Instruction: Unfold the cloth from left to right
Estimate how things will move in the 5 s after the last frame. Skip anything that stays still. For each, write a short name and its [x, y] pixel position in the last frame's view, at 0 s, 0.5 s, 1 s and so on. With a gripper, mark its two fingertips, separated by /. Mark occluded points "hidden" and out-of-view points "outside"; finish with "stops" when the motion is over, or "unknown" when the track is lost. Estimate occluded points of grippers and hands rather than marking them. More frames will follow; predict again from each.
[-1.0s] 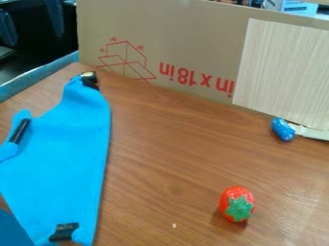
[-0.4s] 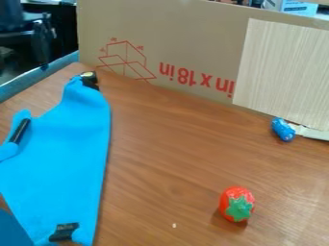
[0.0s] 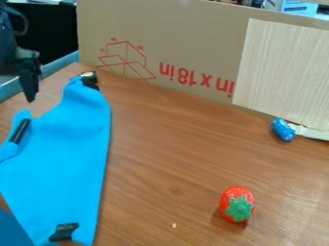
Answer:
blue cloth with black tabs: [57, 163] [57, 163] [57, 163] [55, 163] [52, 163] [56, 160] [61, 161] [81, 152] [108, 160] [115, 164] [121, 166]
black robot gripper: [0, 104]/[30, 102] [0, 119]/[25, 119] [0, 133]/[24, 134] [3, 139]/[20, 140] [9, 142]/[15, 143] [30, 114]/[36, 114] [97, 112]/[104, 111] [151, 111]/[158, 110] [182, 105]/[189, 104] [202, 109]/[209, 107] [206, 116]/[218, 111]

